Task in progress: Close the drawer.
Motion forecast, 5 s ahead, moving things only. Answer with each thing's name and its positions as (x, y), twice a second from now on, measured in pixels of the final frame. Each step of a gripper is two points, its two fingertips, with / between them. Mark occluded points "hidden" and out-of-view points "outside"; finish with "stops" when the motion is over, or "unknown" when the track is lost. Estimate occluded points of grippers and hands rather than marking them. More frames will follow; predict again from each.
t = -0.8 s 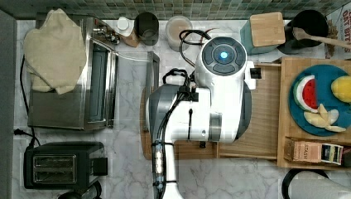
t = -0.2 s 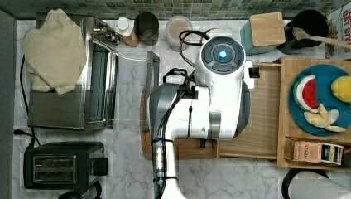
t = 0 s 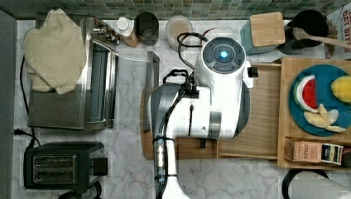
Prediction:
wooden drawer: (252, 110) (252, 110) (252, 110) (252, 110) (252, 110) (253, 110) (257, 110) (269, 110) (288, 111) (302, 111) (302, 111)
gripper: (209, 96)/(205, 93) (201, 92)/(196, 91) (199, 95)/(195, 93) (194, 103)/(190, 102) (198, 108)/(194, 107) (200, 106)/(196, 105) (205, 107)/(200, 106) (217, 108)/(213, 108) (244, 111)/(239, 110) (261, 111)/(256, 111) (261, 111)/(256, 111)

